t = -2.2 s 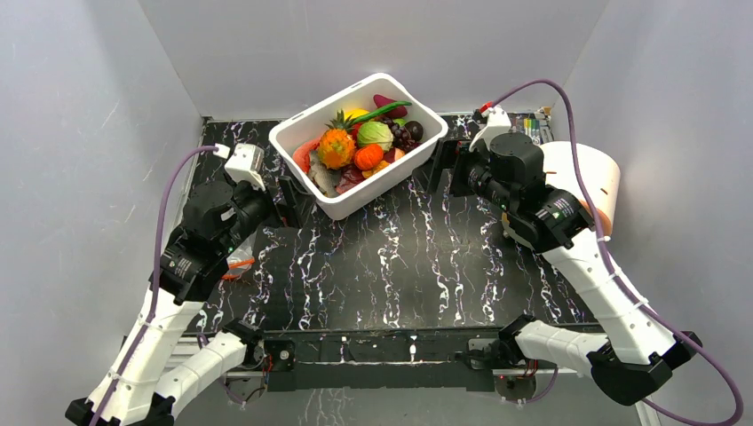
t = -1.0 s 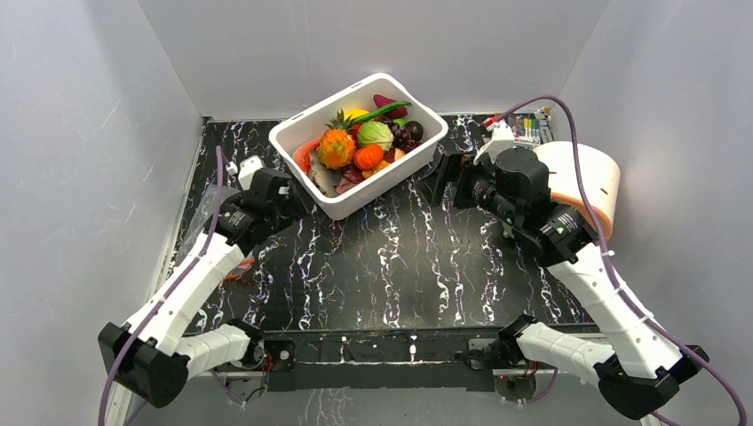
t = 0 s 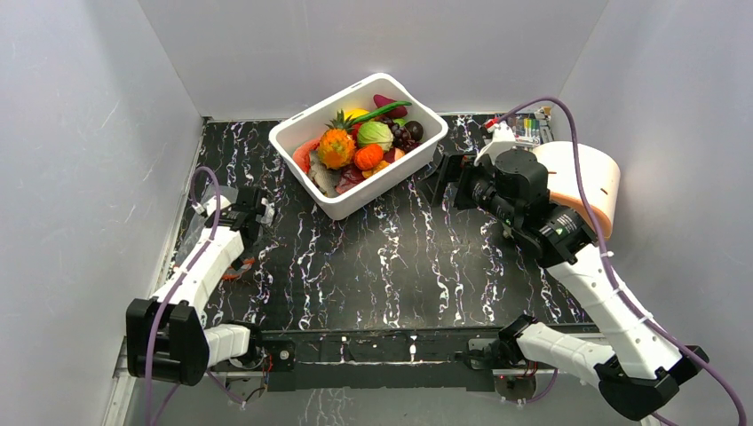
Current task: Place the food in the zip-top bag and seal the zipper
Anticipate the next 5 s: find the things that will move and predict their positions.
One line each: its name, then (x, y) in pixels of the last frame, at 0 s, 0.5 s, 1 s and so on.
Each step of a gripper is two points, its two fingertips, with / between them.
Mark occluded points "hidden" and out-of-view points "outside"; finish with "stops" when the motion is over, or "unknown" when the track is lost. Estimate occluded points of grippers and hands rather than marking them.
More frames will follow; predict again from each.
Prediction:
clear zip-top bag with orange zipper: (220, 233) (227, 230) (252, 219) (280, 210) (313, 221) (354, 236) (370, 228) (365, 231) (365, 247) (362, 250) (348, 242)
robot's left gripper: (238, 262)/(254, 246) (248, 258)/(249, 257) (244, 241)/(244, 241) (264, 206)/(264, 206) (292, 211)/(292, 211) (288, 214)/(303, 212) (303, 227)/(313, 219) (316, 225)/(324, 233) (326, 238)/(326, 238) (323, 217)/(323, 217) (306, 194)/(306, 194)
robot's right gripper: (418, 183)/(452, 180) (418, 185)/(451, 182) (417, 188)/(446, 189) (366, 217)/(389, 213) (328, 238)/(344, 233) (378, 239)/(379, 239) (399, 216)/(399, 216) (394, 211)/(395, 211) (381, 220)/(383, 219) (385, 206)/(399, 204) (340, 224)/(361, 220)

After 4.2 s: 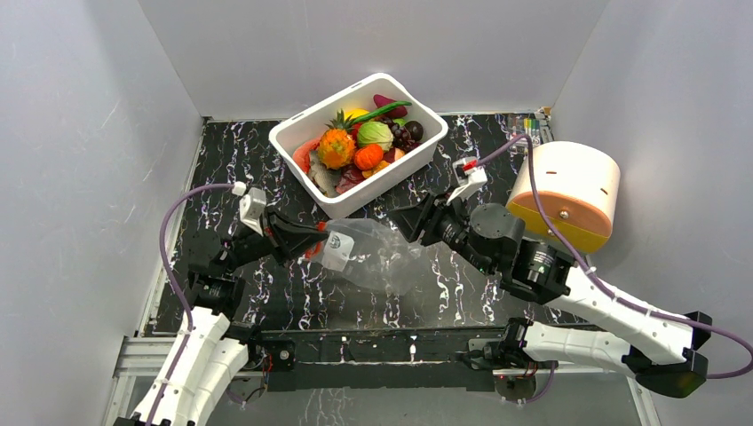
clear zip-top bag with orange zipper: (368, 254) (355, 246) (342, 237) (329, 229) (340, 220) (353, 212) (356, 219) (350, 229) (337, 230) (317, 232) (285, 230)
robot's left gripper: (326, 231)/(326, 231) (312, 198)/(312, 198) (302, 192)/(302, 192) (300, 189)/(300, 189) (301, 196)/(301, 196) (307, 205)/(321, 206) (320, 208)/(331, 216) (320, 214)/(320, 214) (298, 209)/(298, 209) (282, 219)/(282, 219) (252, 213)/(252, 213)
robot's right gripper: (390, 212)/(400, 210) (359, 216)/(378, 213) (309, 238)/(329, 232) (291, 225)/(310, 223) (322, 216)/(322, 216) (351, 204)/(351, 204) (348, 218)/(348, 218) (361, 218)/(361, 218) (374, 220)/(376, 220) (343, 193)/(369, 189) (331, 154)/(367, 148)

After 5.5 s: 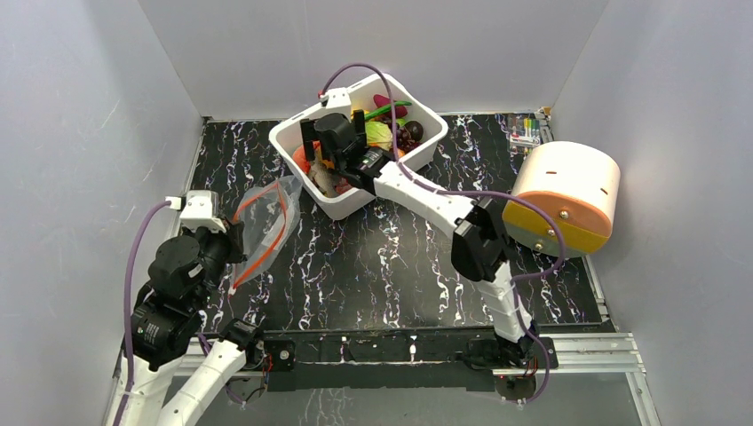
clear zip-top bag with orange zipper: (266, 228) (276, 235) (285, 238) (291, 238) (299, 233) (307, 228) (309, 231) (308, 238) (312, 235) (314, 235) (304, 230)
orange toy pineapple: (338, 144) (338, 144) (338, 144) (340, 140) (353, 159) (367, 179) (357, 229) (371, 241) (361, 239) (358, 231) (349, 235)
robot's left gripper: (241, 222)/(241, 222) (249, 226)/(249, 226) (268, 230)/(268, 230) (282, 230)/(282, 230) (297, 224)/(297, 224) (306, 219)/(306, 219) (311, 218)/(311, 218) (315, 218)/(315, 218) (317, 219)/(317, 219) (320, 221)/(320, 221) (327, 224)/(327, 224)
robot's right gripper: (313, 141)/(347, 134) (319, 150)/(351, 144) (325, 148)/(350, 144) (329, 146)/(355, 141) (351, 152)/(380, 144) (374, 196)/(395, 181) (370, 237)/(386, 226) (375, 242)/(397, 237) (369, 235)/(388, 233) (363, 228)/(383, 231) (357, 230)/(375, 234)

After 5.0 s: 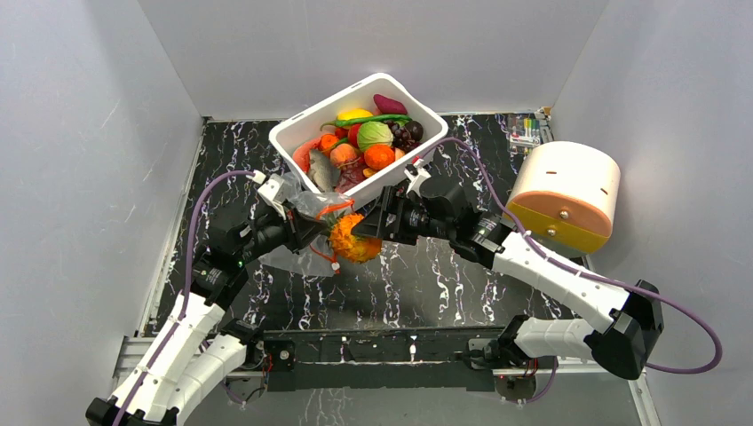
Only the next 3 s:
clear zip-top bag with orange zipper: (304, 229) (305, 227) (308, 228) (310, 228) (311, 225) (310, 218) (308, 212)
orange toy pineapple: (348, 235) (347, 226) (349, 225) (351, 223) (350, 221) (345, 220) (341, 218)
robot's right gripper: (356, 231)/(375, 235) (360, 225)/(374, 227) (351, 222)/(367, 224) (360, 213)/(379, 219) (354, 209)/(371, 217) stops

